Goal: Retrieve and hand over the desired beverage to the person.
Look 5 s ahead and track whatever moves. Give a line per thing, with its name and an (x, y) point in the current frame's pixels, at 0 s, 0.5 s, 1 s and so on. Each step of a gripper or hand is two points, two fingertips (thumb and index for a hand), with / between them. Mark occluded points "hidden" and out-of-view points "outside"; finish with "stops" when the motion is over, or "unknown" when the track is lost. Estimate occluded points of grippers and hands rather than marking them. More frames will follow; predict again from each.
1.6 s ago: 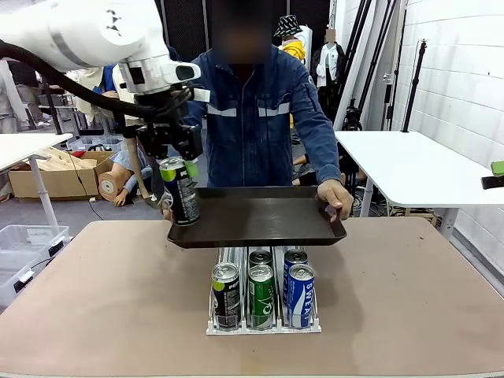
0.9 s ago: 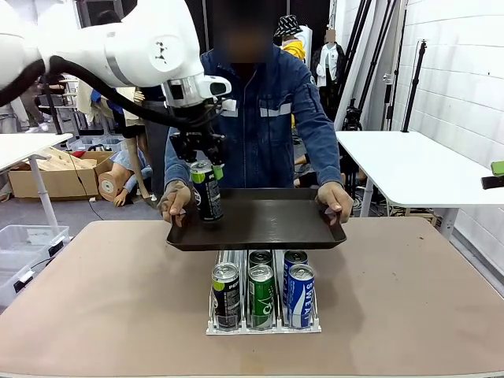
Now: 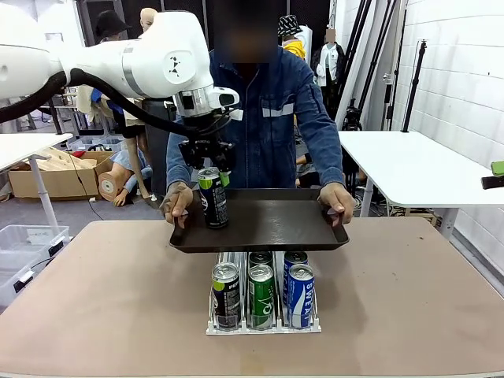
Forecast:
black Pepsi lime can: (213, 198) (212, 194) (211, 192) (212, 191) (212, 191) (213, 191) (215, 187) (217, 170) (219, 153) (220, 155) (221, 163)
dark brown tray: (259, 220) (258, 216) (257, 214) (257, 213) (257, 213) (258, 213) (259, 209) (260, 193) (261, 177) (257, 175) (252, 178)
hand on the left: (176, 214)/(171, 222) (175, 211)/(170, 219) (175, 208)/(170, 217) (176, 207)/(170, 215) (176, 208)/(171, 216) (177, 208)/(172, 215) (179, 204)/(173, 212) (183, 186)/(176, 195) (187, 168)/(179, 179) (192, 170)/(186, 179) (199, 178)/(193, 184)
hand on the right: (340, 210)/(346, 222) (340, 207)/(346, 219) (339, 204)/(346, 216) (339, 203)/(346, 215) (339, 204)/(346, 216) (339, 204)/(346, 216) (339, 201)/(347, 213) (336, 184)/(343, 196) (332, 168)/(340, 180) (320, 168)/(327, 180) (306, 172)/(311, 183)
robot's left gripper: (225, 184)/(205, 181) (227, 178)/(200, 174) (227, 162)/(196, 157) (224, 162)/(193, 157) (225, 162)/(194, 157) (225, 162)/(194, 157) (225, 162)/(194, 157) (223, 137)/(190, 137) (172, 99)/(140, 114) (109, 100)/(92, 129) (79, 134)/(71, 165)

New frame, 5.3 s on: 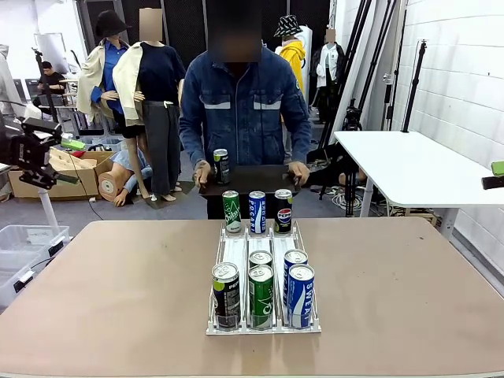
black Pepsi lime can: (221, 167) (225, 176) stops
dark brown tray: (250, 180) (253, 188) stops
blue Pocari Sweat can: (257, 213) (257, 213) (257, 213) (257, 213) (259, 180) (260, 147) (259, 145) (258, 143) (257, 142) (256, 160) (255, 194)
hand on the left: (202, 182)/(198, 187) (207, 191)/(202, 195) stops
hand on the right: (298, 175)/(302, 184) (283, 176)/(292, 183) (267, 186)/(279, 197) (250, 197)/(266, 211) (249, 170)/(268, 174) (248, 143)/(270, 138) (247, 141)/(269, 135) (246, 139)/(268, 132) (245, 139)/(267, 130) (244, 156)/(266, 149) (246, 185)/(265, 186)
robot's left gripper: (81, 149)/(76, 180) (68, 157)/(69, 191) (61, 156)/(64, 191) stops

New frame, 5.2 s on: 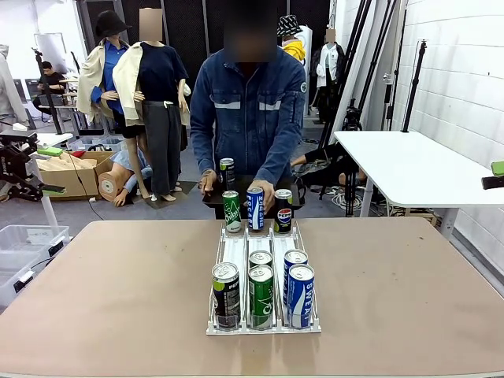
hand on the right: (247, 197)/(265, 203) (247, 198)/(265, 206) (265, 179)/(278, 180) (296, 176)/(306, 191) (296, 178)/(302, 193) (297, 177)/(303, 191) (305, 176)/(309, 189) (309, 177)/(313, 188) stops
robot's right gripper: (481, 184)/(490, 170) (481, 184)/(490, 170) (481, 184)/(490, 170) (478, 184)/(487, 170) (440, 185)/(443, 169) (389, 201)/(376, 187) (358, 207)/(336, 197) (338, 226)/(310, 223) (326, 241)/(294, 246) (326, 255)/(294, 264) (323, 260)/(291, 271)

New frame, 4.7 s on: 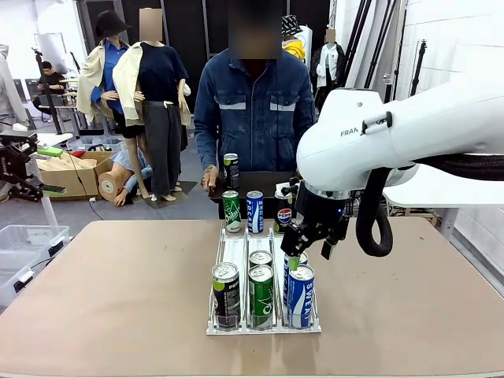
blue Pocari Sweat can: (300, 296) (300, 296) (300, 296) (300, 296) (300, 296) (300, 296) (300, 296) (301, 296) (301, 296) (302, 285) (311, 243)
robot's right gripper: (325, 257)/(293, 266) (321, 262)/(289, 275) (321, 266)/(288, 279) (318, 268)/(285, 280) (320, 274)/(287, 287) (319, 277)/(287, 290) (312, 283)/(292, 292) (312, 284)/(292, 292) (312, 284)/(292, 292) (311, 276)/(291, 285) (320, 231)/(299, 239)

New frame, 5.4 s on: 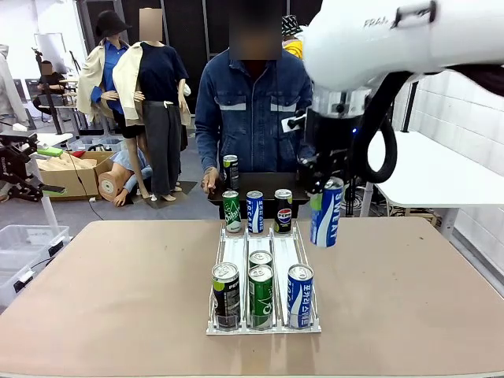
black Pepsi lime can: (231, 173) (230, 173) (230, 172) (228, 168) (227, 164) (225, 159) (228, 154) (230, 149) (223, 160) (219, 185) (218, 193)
dark brown tray: (258, 187) (258, 187) (258, 187) (257, 183) (256, 179) (254, 175) (259, 171) (264, 168) (261, 181) (263, 209) (264, 218)
blue Pocari Sweat can: (326, 212) (362, 195) (399, 185) (405, 190) (410, 195) (416, 199) (416, 199) (416, 199) (416, 199) (416, 199) (407, 195)
hand on the left: (211, 187)/(206, 192) (210, 187)/(206, 192) (210, 187)/(206, 191) (208, 182)/(204, 187) (206, 177)/(202, 183) (204, 172)/(200, 179) (205, 168)/(200, 175) (207, 164)/(201, 172) (196, 178)/(188, 187) (188, 206)/(180, 214) (186, 215)/(178, 223)
hand on the right: (310, 178)/(313, 190) (309, 177)/(313, 191) (309, 177)/(312, 190) (307, 173)/(311, 186) (306, 168)/(309, 182) (304, 164)/(308, 178) (310, 156)/(317, 173) (315, 149)/(326, 168) (319, 158)/(335, 179) (329, 182)/(346, 206) (332, 189)/(349, 214)
robot's right gripper: (338, 199)/(317, 206) (369, 184)/(349, 192) (410, 173)/(391, 181) (427, 186)/(409, 193) stops

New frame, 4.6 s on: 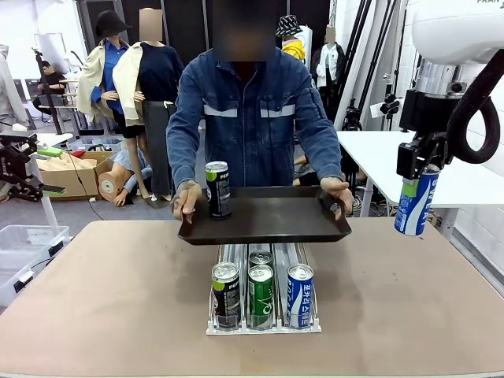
blue Pocari Sweat can: (416, 199) (405, 194) (378, 187) (340, 177) (315, 174) (300, 180) (291, 187) (291, 191) (291, 195) stops
robot's right gripper: (427, 187)/(409, 194) (423, 186)/(405, 193) (382, 170)/(365, 176) (348, 165)/(333, 171) (323, 162)/(309, 167) (303, 167)/(289, 172) (299, 176)/(286, 181) (299, 180)/(286, 185) (299, 185)/(286, 190) (300, 185)/(286, 190) (303, 178)/(283, 184)

